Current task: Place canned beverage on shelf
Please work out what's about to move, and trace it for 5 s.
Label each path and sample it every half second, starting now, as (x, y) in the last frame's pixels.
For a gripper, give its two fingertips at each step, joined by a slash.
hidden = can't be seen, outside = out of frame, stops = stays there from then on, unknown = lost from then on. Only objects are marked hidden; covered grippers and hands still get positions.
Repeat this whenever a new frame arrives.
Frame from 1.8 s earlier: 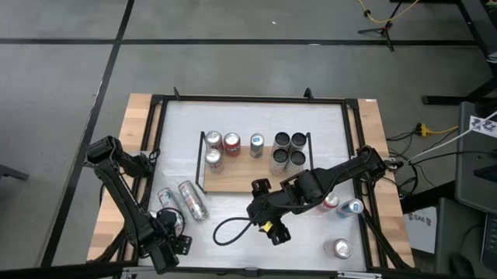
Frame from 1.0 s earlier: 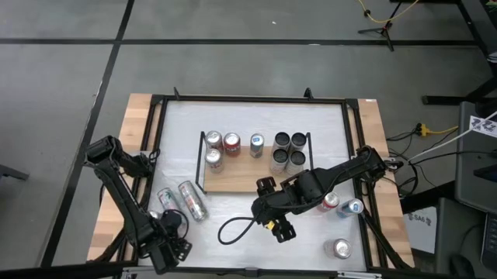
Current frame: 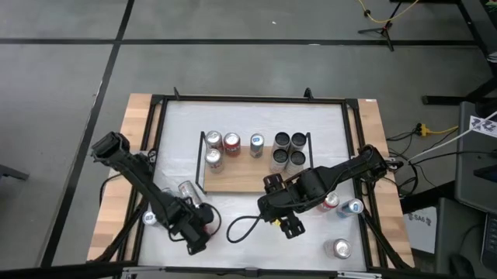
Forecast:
red soda can: (206, 232) (218, 228) (238, 205) (238, 184) (238, 163) (238, 160) stops
robot's left gripper: (196, 221)/(201, 237) (209, 216)/(211, 232) (228, 190)/(228, 207) (234, 158)/(234, 174) (231, 146)/(230, 162) (233, 151)/(232, 166) stops
robot's right gripper: (277, 221)/(269, 200) (280, 213)/(272, 191) (282, 202)/(276, 179) (282, 170)/(278, 147) (278, 153)/(275, 130) (274, 151)/(272, 129) (276, 156)/(273, 135) stops

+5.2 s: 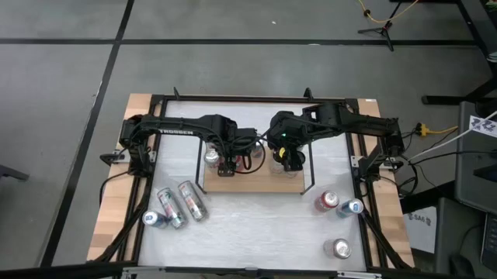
robot's left gripper: (232, 151)/(231, 166) (232, 150)/(231, 167) (232, 150)/(231, 167) (234, 145)/(233, 163) (215, 149)/(214, 169) (209, 183)/(210, 204) (224, 214)/(222, 236) stops
robot's right gripper: (276, 157)/(274, 137) (276, 157)/(274, 137) (276, 157)/(274, 137) (281, 158)/(282, 137) (292, 189)/(293, 167) (308, 212)/(306, 188) (330, 247)/(326, 220) (344, 273)/(337, 245) (353, 275)/(337, 251) (357, 254)/(339, 240) (353, 252)/(335, 240)

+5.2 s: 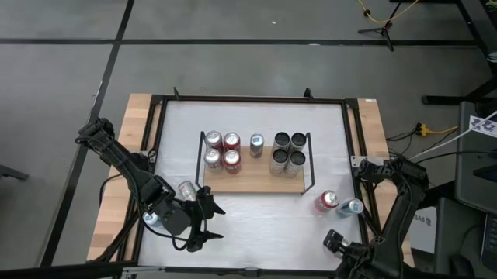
robot's right gripper: (351, 257)/(333, 244) (349, 254)/(331, 242) (347, 258)/(330, 246) (346, 259)/(330, 245) (346, 259)/(330, 245) (345, 259)/(330, 245) (336, 257)/(323, 243) (300, 243)/(296, 224) (277, 218)/(282, 202) stops

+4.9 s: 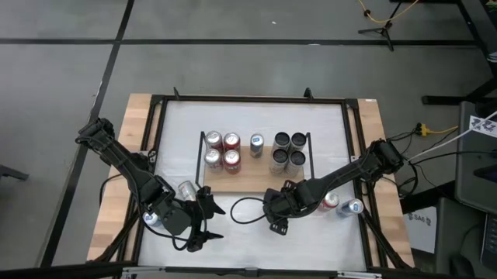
robot's right gripper: (274, 218)/(280, 202) (274, 221)/(280, 202) (277, 222)/(277, 201) (285, 224)/(271, 206) (292, 220)/(273, 210) (292, 219)/(272, 210) (291, 221)/(273, 209) (293, 220)/(274, 208) (291, 220)/(272, 209) stops

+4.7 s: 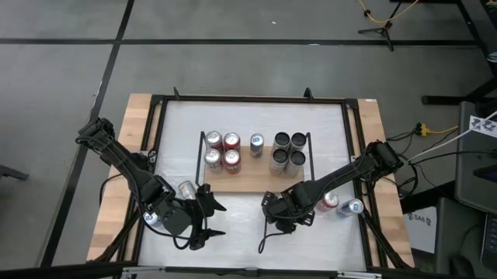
silver soda can: hidden hidden (259, 215) (243, 190) (230, 182) (223, 180) (225, 179) (229, 180) stops
robot's left gripper: (227, 210)/(226, 232) (226, 210)/(226, 232) (210, 194)/(207, 215) (184, 166)/(180, 187) (180, 151)/(177, 171) (182, 150)/(179, 169) (190, 164)/(187, 181) stops
robot's right gripper: (291, 217)/(273, 210) (282, 222)/(269, 211) (265, 224)/(257, 208) (244, 197)/(242, 180) (236, 185)/(233, 169) (229, 186)/(225, 170) (233, 184)/(228, 169) (238, 185)/(233, 170) stops

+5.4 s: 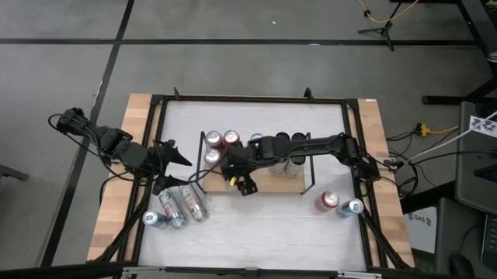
robot's right gripper: (235, 183)/(229, 165) (236, 197)/(229, 177) (260, 209)/(255, 189) (274, 214)/(266, 194) (246, 222)/(240, 201) (243, 203)/(245, 183) (239, 192)/(243, 173) (233, 191)/(238, 172) (236, 192)/(240, 173) (240, 193)/(245, 175) (241, 198)/(244, 183)

